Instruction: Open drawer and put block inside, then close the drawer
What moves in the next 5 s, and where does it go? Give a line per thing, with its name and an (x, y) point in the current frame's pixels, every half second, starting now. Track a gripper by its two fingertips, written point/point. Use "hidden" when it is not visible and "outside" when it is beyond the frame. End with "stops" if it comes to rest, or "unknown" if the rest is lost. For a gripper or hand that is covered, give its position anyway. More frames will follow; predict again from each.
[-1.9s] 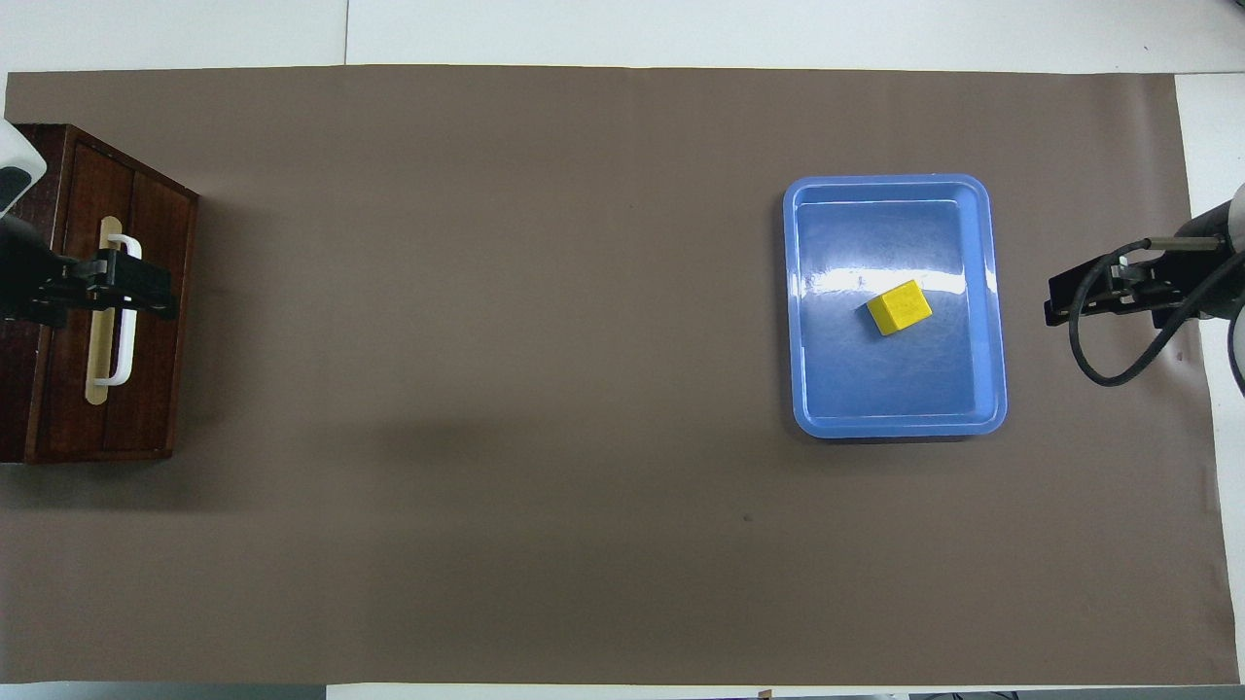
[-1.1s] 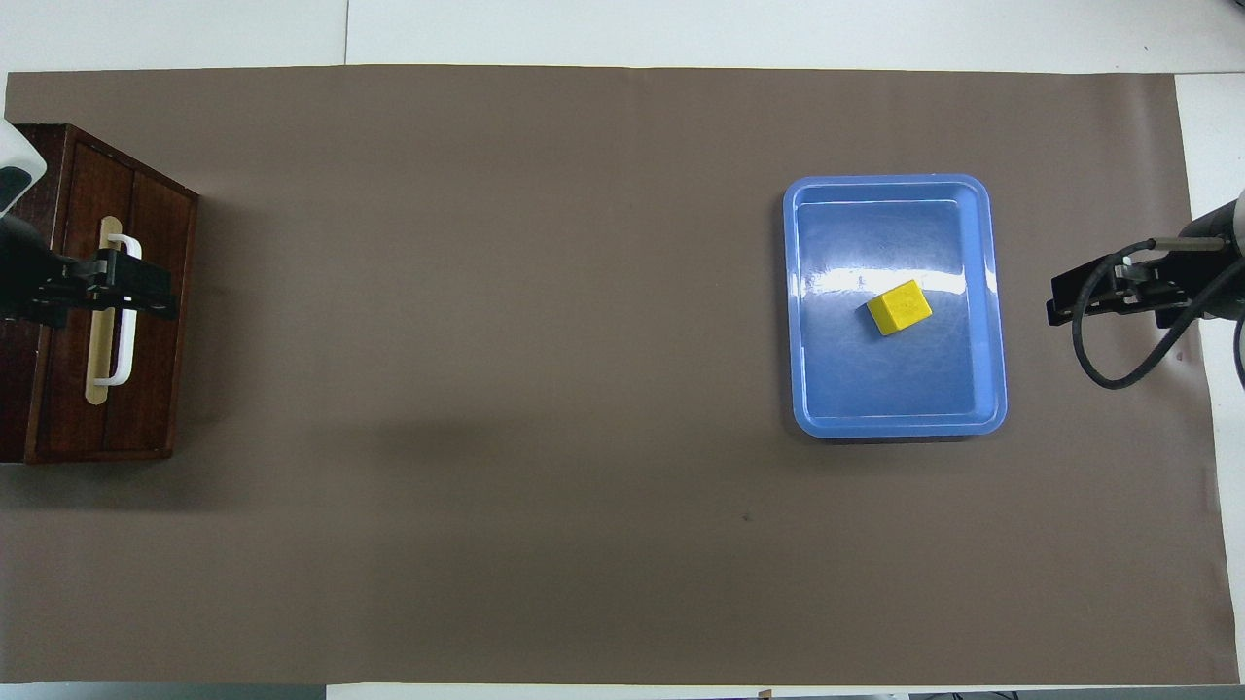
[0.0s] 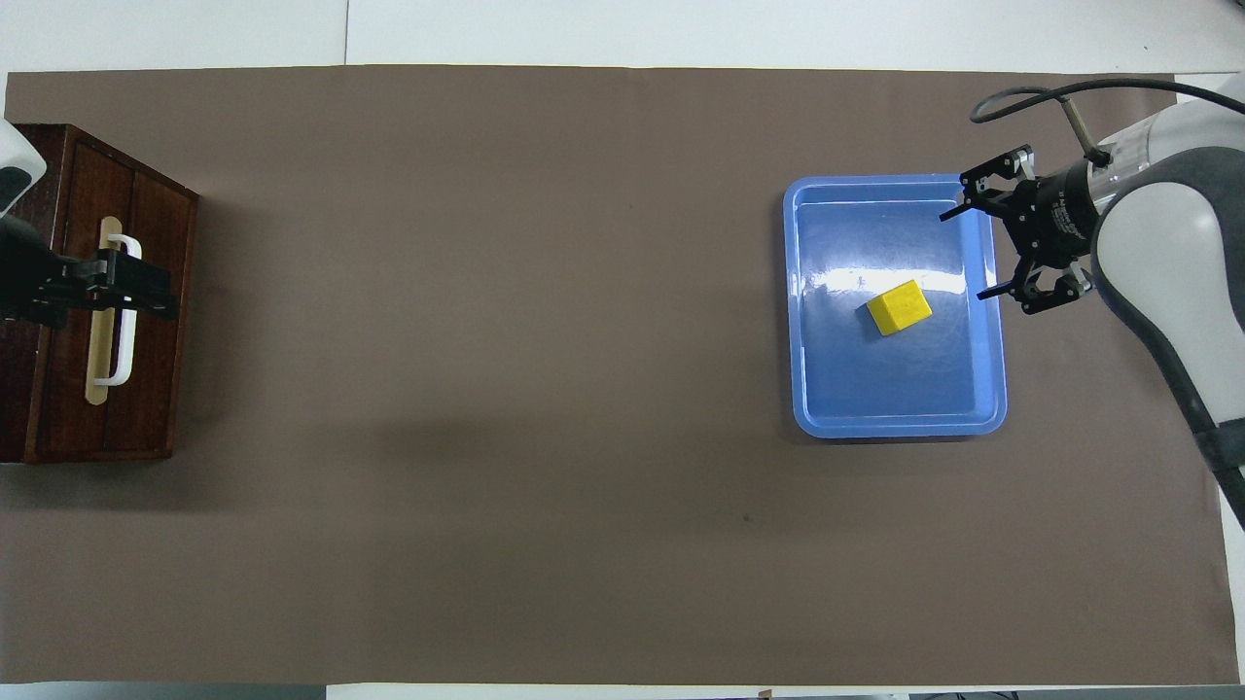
yellow block: (899, 307) (899, 307) (899, 307) (899, 307) (899, 307) (899, 307) (899, 307) (894, 292) (822, 233) (728, 237) (575, 286)
wooden drawer with white handle: (58, 301) (58, 301) (58, 301) (58, 301) (58, 301) (58, 301) (70, 301) (111, 301) (136, 301) (148, 301) (150, 301)
robot's left gripper: (161, 306)/(56, 315) (160, 307)/(55, 316) (142, 282)/(32, 289) (174, 285)/(74, 275) (202, 289)/(110, 277) (205, 289)/(115, 274) (224, 281)/(136, 272) (288, 276)/(203, 268) (315, 273)/(231, 269) (329, 274)/(246, 272) (321, 224)/(235, 253)
robot's right gripper: (978, 290)/(944, 219) (941, 320)/(917, 252) (945, 329)/(917, 266) (935, 334)/(906, 274) (923, 330)/(896, 271) (916, 332)/(891, 274) (906, 324)/(890, 286) (908, 310)/(893, 274) (819, 255)/(811, 214) (683, 262)/(678, 219) (573, 316)/(567, 273)

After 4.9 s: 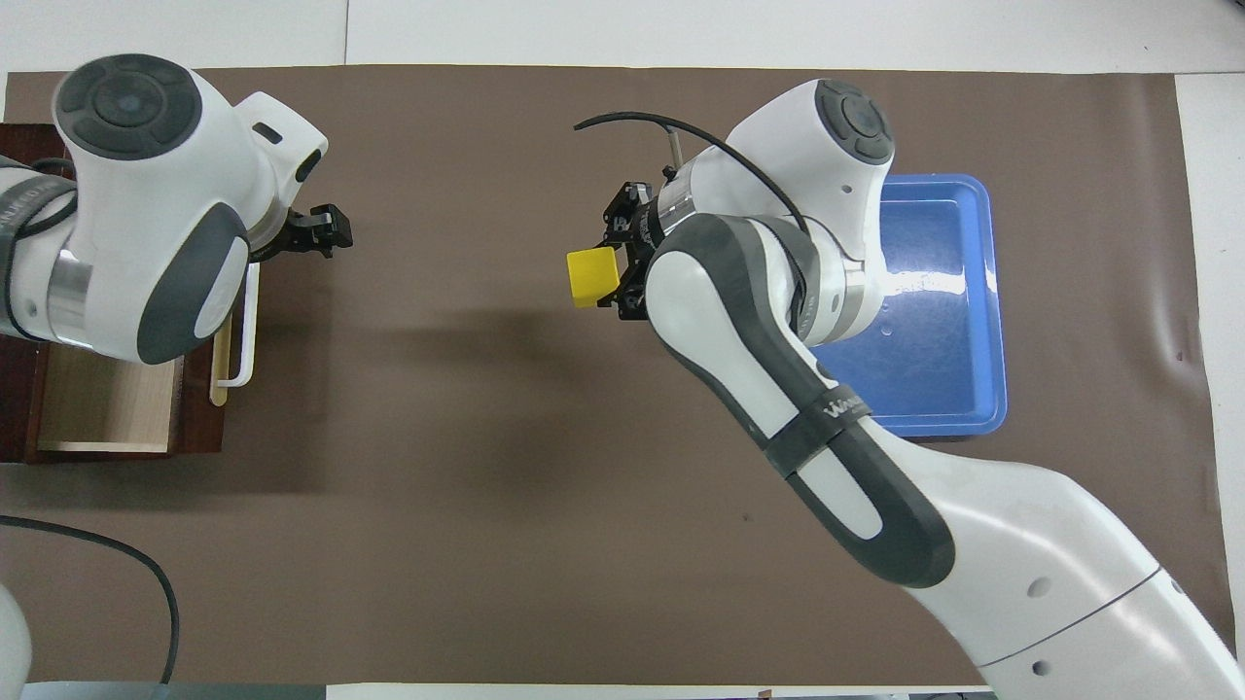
yellow block: (593, 274) (525, 317) (523, 313) (523, 313) (523, 313) (523, 313) (521, 313) (513, 312) (403, 292) (214, 279) (104, 278)
robot's left gripper: (320, 245)/(230, 257) (352, 179)/(309, 254) (422, 206)/(421, 289) (481, 260)/(483, 341) (498, 267)/(502, 347) (507, 289)/(510, 337) (508, 288)/(511, 336) (502, 285)/(505, 332) (351, 253)/(350, 305) (116, 248)/(107, 305) (84, 244)/(78, 297)
robot's right gripper: (607, 298)/(600, 255) (537, 340)/(532, 296) (534, 338)/(531, 294) (533, 337)/(530, 293) (533, 337)/(530, 293) (532, 339)/(530, 294) (532, 338)/(530, 293) (576, 307)/(576, 234) (732, 285)/(713, 207) (883, 296)/(829, 224) (1058, 302)/(960, 259)

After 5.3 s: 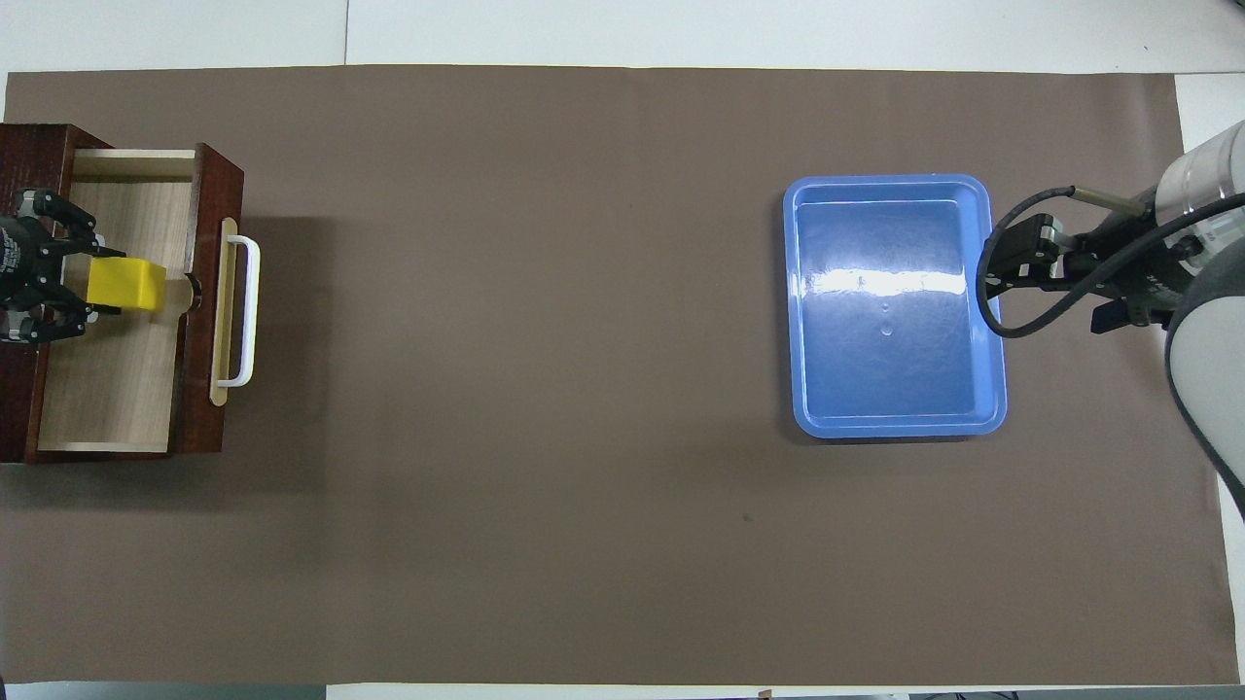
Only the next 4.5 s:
yellow block: (126, 284) (146, 295) (156, 297) (155, 297) (152, 297) hidden hidden hidden hidden hidden
wooden drawer with white handle: (150, 301) (150, 301) (150, 301) (147, 302) (126, 303) (94, 303) (68, 302) stops
robot's left gripper: (109, 258)/(105, 306) (134, 270)/(129, 319) (127, 222)/(113, 311) (231, 258)/(215, 339) (196, 259)/(185, 339) (83, 264)/(78, 345) (72, 257)/(55, 340) (133, 289)/(56, 357) (135, 337)/(34, 369) (146, 320)/(43, 330)
robot's right gripper: (1092, 319)/(988, 288) (1133, 305)/(1027, 305) (1139, 303)/(1034, 310) (1130, 303)/(1025, 313) (1135, 303)/(1030, 313) (1136, 303)/(1031, 313) (1155, 304)/(1050, 311) stops

